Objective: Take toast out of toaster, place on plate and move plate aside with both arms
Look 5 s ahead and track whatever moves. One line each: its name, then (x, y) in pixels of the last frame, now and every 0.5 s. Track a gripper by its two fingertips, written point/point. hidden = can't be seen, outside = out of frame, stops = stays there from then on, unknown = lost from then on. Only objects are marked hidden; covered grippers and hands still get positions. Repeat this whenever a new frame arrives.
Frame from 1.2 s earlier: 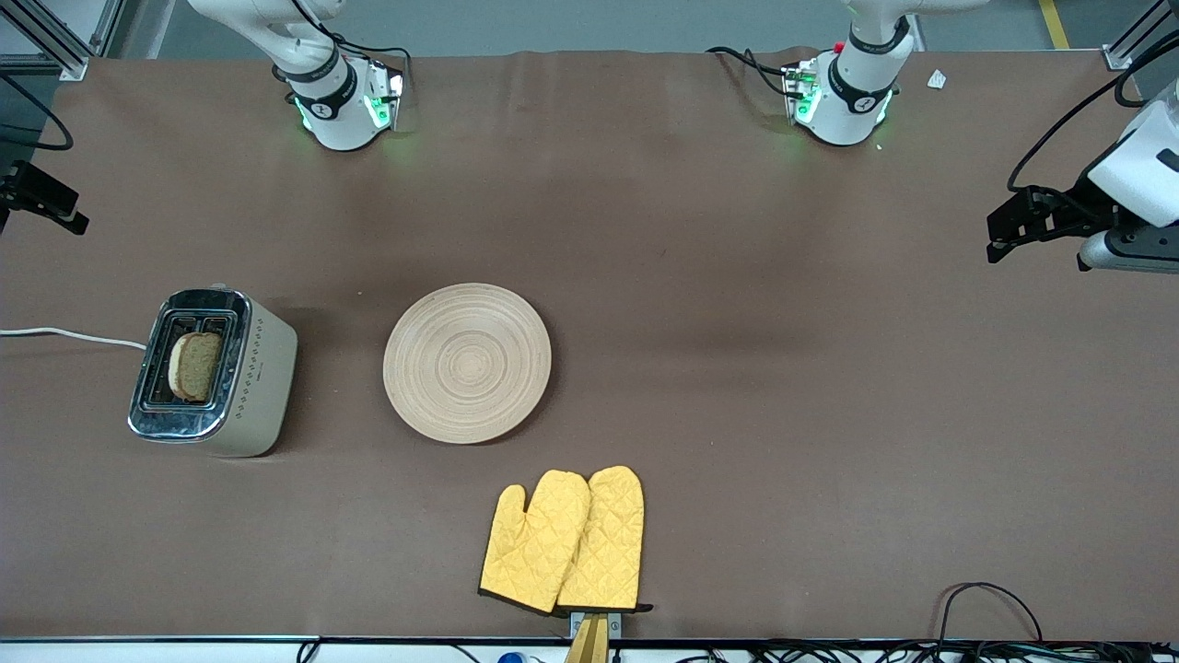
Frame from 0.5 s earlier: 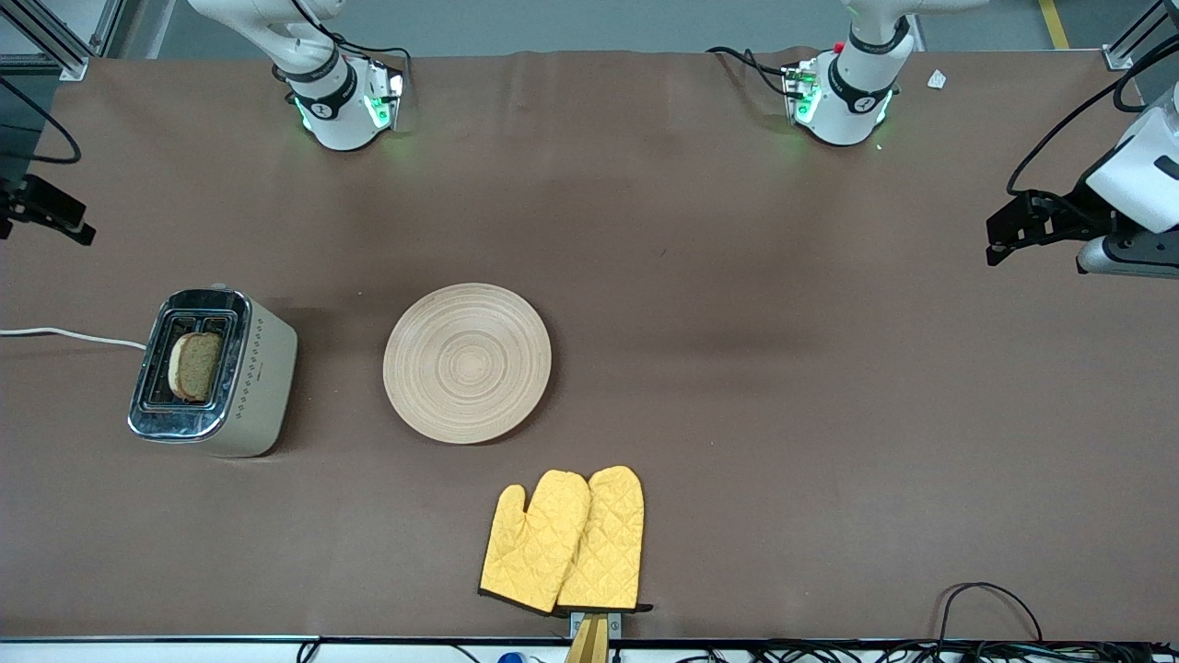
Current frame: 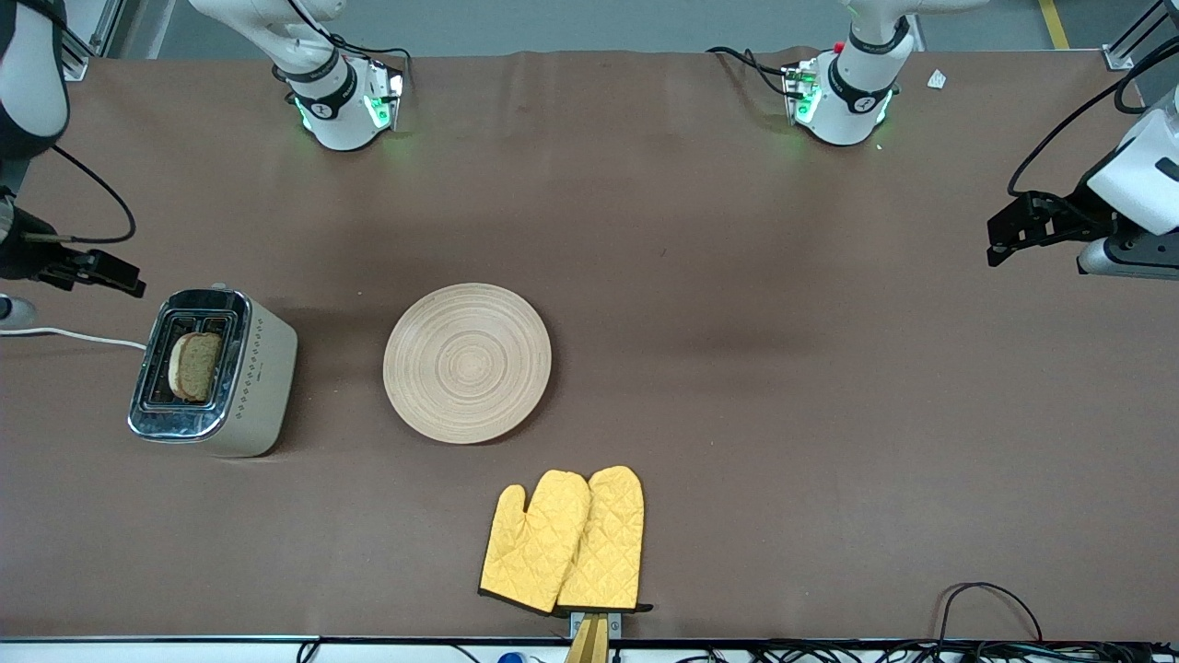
slice of toast: (195, 367) (195, 367) (195, 367) (195, 367) (228, 365) (348, 365) (488, 365) (481, 370) (462, 363) stops
robot's left gripper: (994, 260)/(1076, 266) (995, 261)/(1077, 267) (996, 263)/(1078, 269) (992, 264)/(1073, 270) (991, 264)/(1073, 270) (988, 264)/(1069, 271) (985, 263)/(1066, 270) (945, 274)/(1019, 284) (785, 312)/(840, 321) (635, 349)/(675, 350) (542, 356)/(581, 356)
robot's right gripper: (74, 286)/(140, 292) (120, 331)/(181, 335) (149, 352)/(206, 356) (178, 356)/(197, 357) (183, 350)/(189, 350) (396, 326)/(401, 327) (488, 329)/(492, 329) (470, 347)/(474, 347) (420, 349)/(435, 350) (344, 345)/(397, 355) (146, 317)/(212, 333)

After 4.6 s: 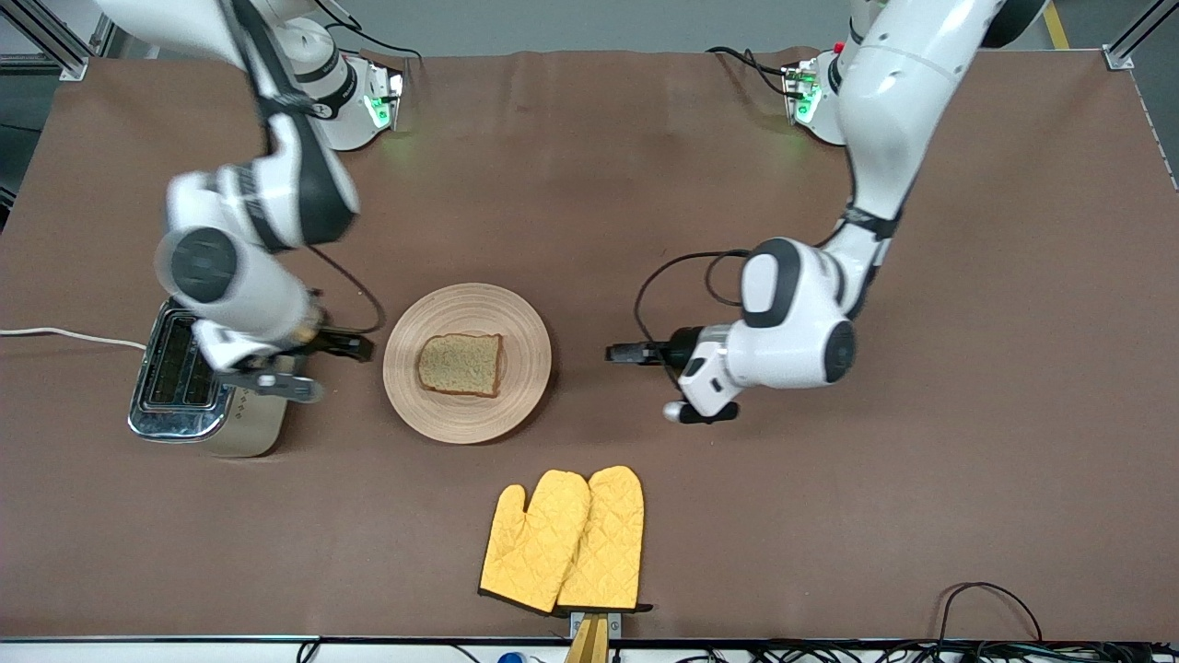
slice of toast: (461, 365) (461, 365) (462, 365) (509, 377) (556, 388) (675, 390) (812, 389) (832, 387) stops
round wooden plate: (466, 363) (466, 363) (468, 363) (518, 374) (567, 385) (689, 386) (830, 385) (850, 384) stops
robot's left gripper: (607, 353)/(648, 353) (531, 356)/(569, 356) (522, 358)/(544, 359) (526, 368)/(533, 368) (613, 392)/(619, 393) (777, 409)/(781, 411) (912, 400)/(913, 403) (909, 392)/(909, 394) (923, 395)/(927, 404) (915, 403)/(957, 431) (945, 355)/(1018, 380)
robot's right gripper: (300, 343)/(357, 356) (114, 303)/(182, 319) (6, 246)/(79, 254) (32, 255)/(101, 260) stops

